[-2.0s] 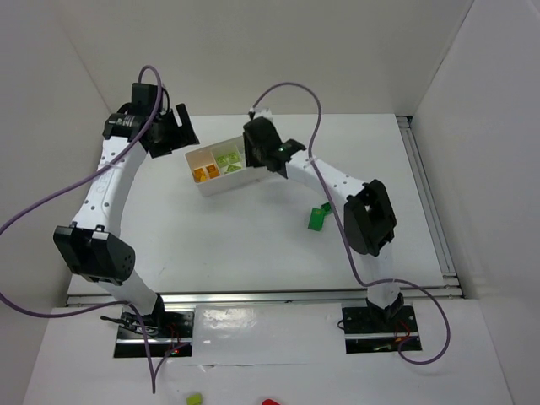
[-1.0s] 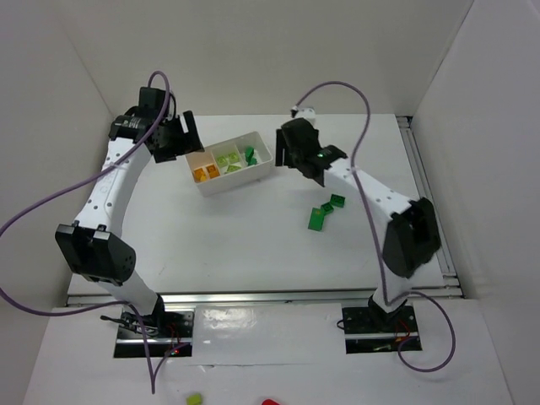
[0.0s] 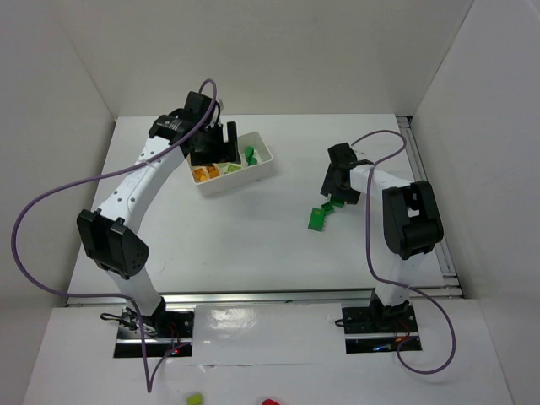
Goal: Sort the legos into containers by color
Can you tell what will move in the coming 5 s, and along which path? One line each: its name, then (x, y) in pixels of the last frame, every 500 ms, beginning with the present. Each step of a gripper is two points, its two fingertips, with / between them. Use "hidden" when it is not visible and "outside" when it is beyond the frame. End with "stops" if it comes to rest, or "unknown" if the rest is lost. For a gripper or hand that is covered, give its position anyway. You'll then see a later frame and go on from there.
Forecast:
square dark green lego brick: (337, 201) (328, 188) (276, 164) (256, 155) stops
small dark green lego brick: (327, 208) (327, 208) (327, 208) (327, 208) (327, 208) (327, 208) (320, 197) hidden (251, 154) (256, 154) (256, 154)
robot's left gripper: (212, 164)/(238, 161) (210, 161)/(237, 159) (180, 149)/(207, 142) (176, 151)/(203, 144) (187, 155)/(214, 148) (195, 157)/(221, 152) (195, 157)/(221, 152) (193, 157)/(220, 151) (189, 157)/(216, 152) (190, 158)/(217, 153) (209, 166)/(235, 163)
robot's right gripper: (329, 196)/(348, 202) (325, 187)/(339, 190) (252, 132)/(266, 132) (259, 144)/(276, 144) (319, 196)/(339, 204) (316, 202)/(333, 214) (320, 193)/(328, 198) (291, 159)/(300, 162) (247, 134)/(263, 137) (297, 168)/(315, 173) (308, 222)/(330, 227)

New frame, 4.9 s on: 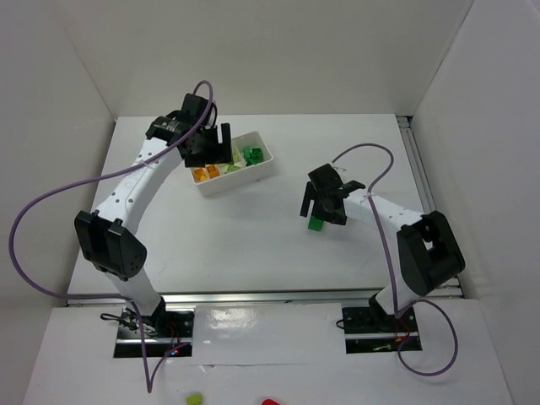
dark green lego stack: (316, 219) (309, 208) (299, 202) (294, 200) (293, 200) (292, 200) (291, 200) (274, 190) (277, 188) (280, 187) (295, 185)
robot's left gripper: (204, 165)/(231, 162) (230, 176)/(253, 174) (266, 189)/(282, 184) (279, 196)/(292, 192) (282, 199)/(294, 195) (285, 202)/(293, 198) (287, 200)/(291, 197) (269, 191)/(272, 188) (275, 187)/(276, 186) (275, 187)/(275, 186) (271, 183)/(272, 182)
robot's right gripper: (307, 215)/(332, 221) (308, 222)/(321, 224) (295, 207)/(307, 206) (291, 208)/(302, 207) (290, 207)/(301, 206) (290, 209)/(301, 207) (287, 208)/(299, 205) (293, 186)/(306, 186) (280, 191)/(288, 191) (280, 191)/(281, 191) (305, 182)/(310, 183)

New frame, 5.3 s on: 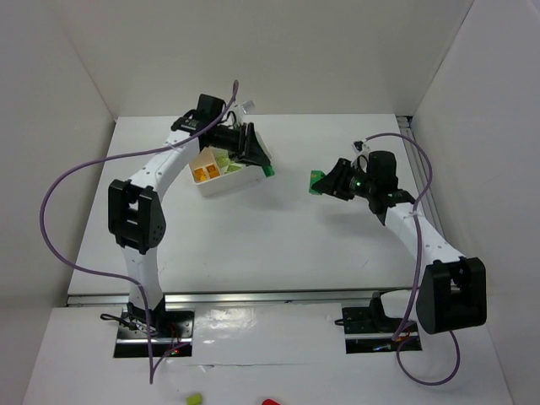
dark green lego stack: (317, 182) (319, 183) (313, 185) (304, 183) (301, 182) (300, 184) (300, 186) (298, 194) (301, 205) (309, 197) (309, 201)
robot's left gripper: (263, 164)/(268, 163) (242, 149)/(259, 144) (256, 156)/(271, 151) (292, 176)/(295, 174) (295, 180)/(297, 178) (298, 180)/(298, 179) (297, 181)/(297, 180) (292, 190)/(293, 188) (283, 196)/(286, 194) (256, 149)/(264, 148) (248, 159)/(266, 156)
robot's right gripper: (314, 186)/(320, 188) (317, 187)/(324, 189) (310, 190)/(316, 191) (302, 186)/(306, 187) (299, 186)/(301, 187) (298, 185)/(301, 185) (300, 179)/(301, 180) (298, 188)/(300, 190) (299, 198)/(303, 200) (309, 186)/(315, 189) (309, 191)/(315, 193)

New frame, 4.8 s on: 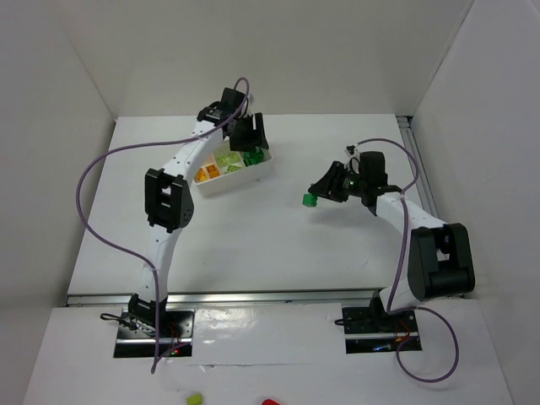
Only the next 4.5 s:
dark green lego stack: (310, 200) (309, 202) (309, 202) (308, 193) (311, 187) (318, 188) (325, 193) (303, 175) (261, 142) (250, 149)
robot's left gripper: (249, 150)/(267, 147) (249, 157)/(268, 155) (258, 159)/(276, 157) (297, 196)/(300, 191) (304, 196)/(305, 195) (282, 186)/(285, 183) (253, 140)/(261, 139) (243, 157)/(261, 154) (205, 119)/(225, 113) (172, 131)/(191, 123)
robot's right gripper: (310, 189)/(316, 192) (309, 191)/(314, 193) (308, 190)/(313, 193) (305, 182)/(309, 184) (305, 178)/(307, 179) (330, 176)/(335, 180) (324, 184)/(330, 188) (305, 174)/(312, 175) (254, 132)/(262, 131) (243, 144)/(261, 142)

